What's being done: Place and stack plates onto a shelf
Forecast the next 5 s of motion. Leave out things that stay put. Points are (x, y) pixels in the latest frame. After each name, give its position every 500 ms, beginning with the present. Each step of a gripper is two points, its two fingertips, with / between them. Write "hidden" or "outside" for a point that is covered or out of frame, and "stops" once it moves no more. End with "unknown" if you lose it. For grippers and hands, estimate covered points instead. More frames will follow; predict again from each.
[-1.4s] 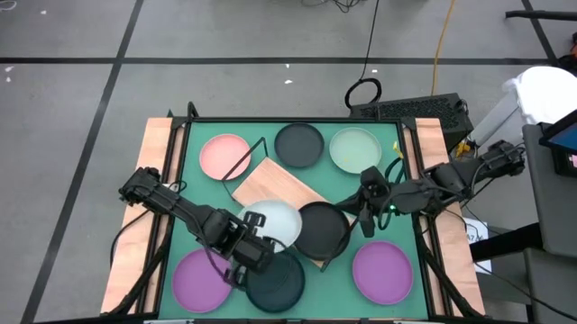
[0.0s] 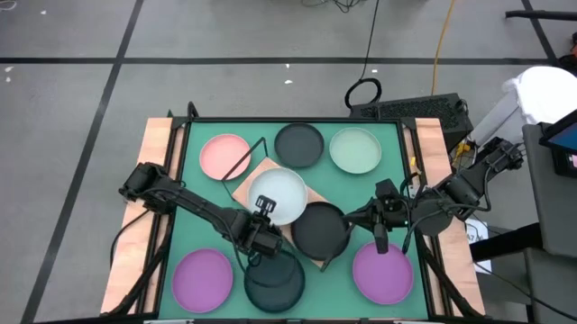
robot's left gripper: (266, 220)/(266, 220) (268, 209)/(268, 209) (267, 217)/(267, 218) (268, 218)/(267, 220) (270, 215)/(270, 219) (269, 220)/(268, 228) (269, 221)/(269, 228) (272, 210)/(271, 229) (273, 209)/(274, 231) (260, 200)/(265, 223) (244, 188)/(254, 211)
robot's right gripper: (345, 216)/(345, 216) (345, 216)/(345, 216) (345, 212)/(345, 212) (345, 212)/(345, 212) (345, 212)/(345, 212) (345, 212)/(345, 212) (345, 213)/(345, 213) (345, 212)/(345, 212) (345, 212)/(345, 212) (343, 204)/(343, 204) (345, 186)/(345, 186)

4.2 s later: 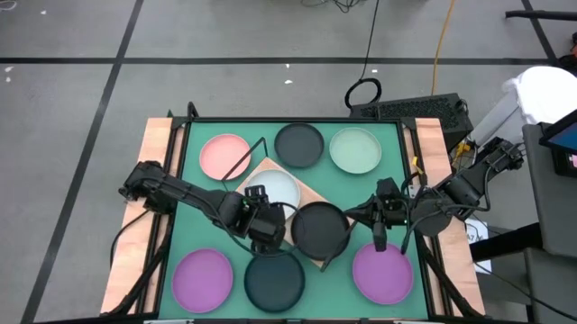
robot's left gripper: (269, 208)/(271, 230) (257, 201)/(261, 224) (233, 177)/(245, 199) (207, 151)/(220, 169) (203, 142)/(216, 161) (203, 132)/(216, 152) (209, 127)/(220, 147) (210, 130)/(220, 150) (210, 130)/(221, 150) (212, 129)/(222, 149) (217, 129)/(227, 149)
robot's right gripper: (345, 212)/(345, 212) (342, 197)/(342, 197) (347, 175)/(347, 175) (350, 157)/(350, 157) (359, 188)/(359, 188) (374, 214)/(378, 208) (370, 254)/(373, 245) (376, 252)/(379, 238) (386, 250)/(386, 240) (389, 249)/(389, 248) (387, 253)/(387, 253)

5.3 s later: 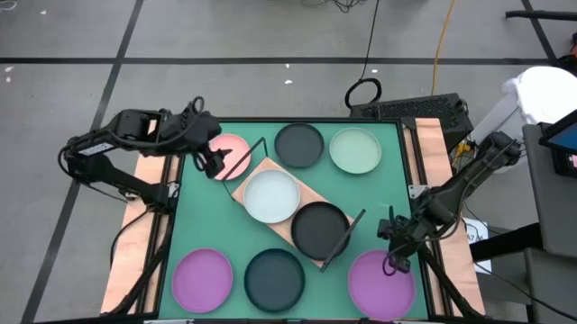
purple plate: (382, 284) (380, 286) (372, 280) (353, 245) (334, 208) (315, 182) (297, 173) (282, 168) (275, 175) (272, 182) (270, 189)
robot's right gripper: (388, 256)/(388, 256) (391, 257)/(391, 257) (386, 252)/(386, 252) (374, 229)/(374, 229) (358, 187)/(358, 187) (338, 170)/(338, 170) (322, 159)/(322, 159) (307, 164)/(307, 164) (299, 166)/(299, 166) (295, 172)/(295, 172) (292, 176)/(292, 176)

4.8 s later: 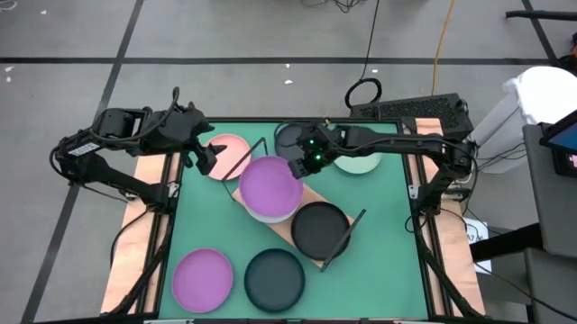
purple plate: (271, 186) (269, 192) (268, 195) (270, 196) stops
robot's left gripper: (215, 128)/(227, 146) (215, 128)/(227, 146) (215, 129)/(227, 147) (215, 129)/(227, 147) (215, 129)/(227, 147) (215, 129)/(227, 147) (215, 129)/(227, 147) (218, 139)/(228, 157) (227, 198)/(228, 209) (244, 227)/(244, 231) (242, 225)/(242, 225)
robot's right gripper: (293, 175)/(293, 175) (289, 179)/(289, 179) (289, 180)/(290, 180) (291, 185)/(291, 185) (292, 184)/(292, 184) (292, 184)/(293, 184) (292, 185)/(296, 184) (283, 177)/(287, 175) (289, 170)/(292, 169) (305, 161)/(307, 160) (306, 157)/(309, 155)

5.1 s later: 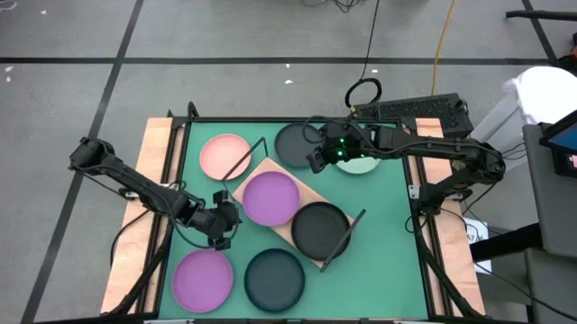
robot's left gripper: (242, 222)/(242, 222) (246, 218)/(246, 218) (249, 213)/(249, 213) (251, 208)/(252, 209) (248, 219)/(248, 219) (245, 222)/(245, 222) (251, 217)/(251, 217) (250, 196)/(250, 196) (232, 170)/(232, 170) (217, 157)/(221, 162) (207, 160)/(212, 165)
robot's right gripper: (306, 156)/(309, 154) (306, 156)/(309, 154) (306, 156)/(309, 155) (306, 157)/(309, 155) (311, 163)/(313, 161) (327, 163)/(330, 161) (341, 160)/(344, 158) (344, 172)/(347, 171) (340, 176)/(348, 172) (341, 167)/(350, 161) (340, 171)/(350, 167)

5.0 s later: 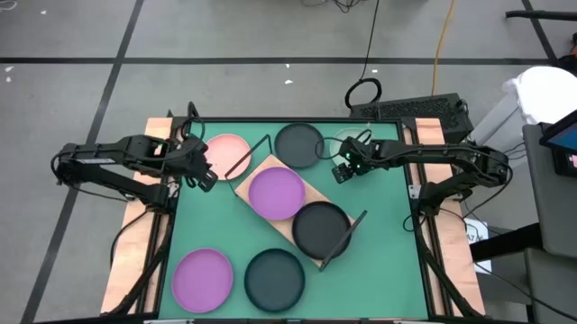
light green plate: (355, 150) (355, 150) (355, 150) (355, 150) (355, 150) (355, 150) (355, 150) (355, 151) (356, 153) (358, 152) (347, 137)
robot's left gripper: (207, 160)/(212, 165) (200, 188)/(205, 193) (203, 229)/(205, 236) (209, 243)/(209, 250) (231, 241)/(232, 250) (251, 240)/(255, 255) (250, 246)/(256, 258) (251, 249)/(257, 261) (251, 252)/(257, 263) (252, 253)/(258, 264) (247, 249)/(253, 260)
robot's right gripper: (340, 171)/(350, 167) (339, 173)/(349, 169) (341, 171)/(350, 167) (342, 172)/(351, 168) (340, 173)/(350, 170) (341, 176)/(349, 171) (344, 177)/(352, 170) (353, 179)/(358, 168) (355, 180)/(356, 174) (353, 174)/(353, 174) (344, 158)/(344, 158)

